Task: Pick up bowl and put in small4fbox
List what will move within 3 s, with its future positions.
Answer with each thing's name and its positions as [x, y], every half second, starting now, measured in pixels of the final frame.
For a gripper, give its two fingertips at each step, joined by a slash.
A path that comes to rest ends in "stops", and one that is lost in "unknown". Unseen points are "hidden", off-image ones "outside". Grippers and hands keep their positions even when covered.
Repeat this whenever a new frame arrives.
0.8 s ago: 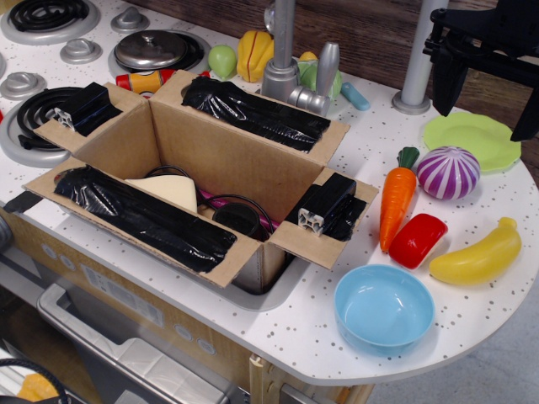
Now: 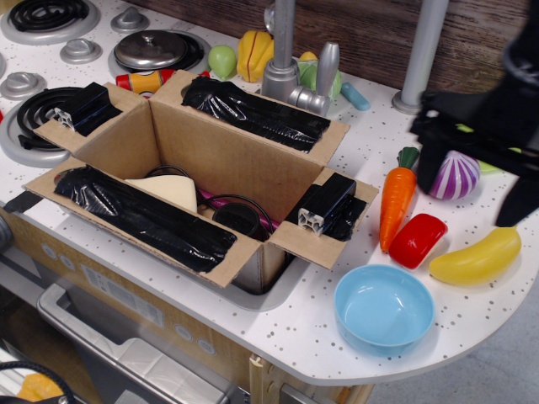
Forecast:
light blue bowl: [384, 310] [384, 310] [384, 310] [381, 303] [375, 292] [369, 282] [329, 225]
black robot gripper: [425, 193]/[503, 226] [410, 251]/[487, 284] [394, 310]/[470, 341] [391, 328]/[457, 355] [396, 318]/[446, 340] [402, 309]/[435, 325] [365, 247]/[387, 263]

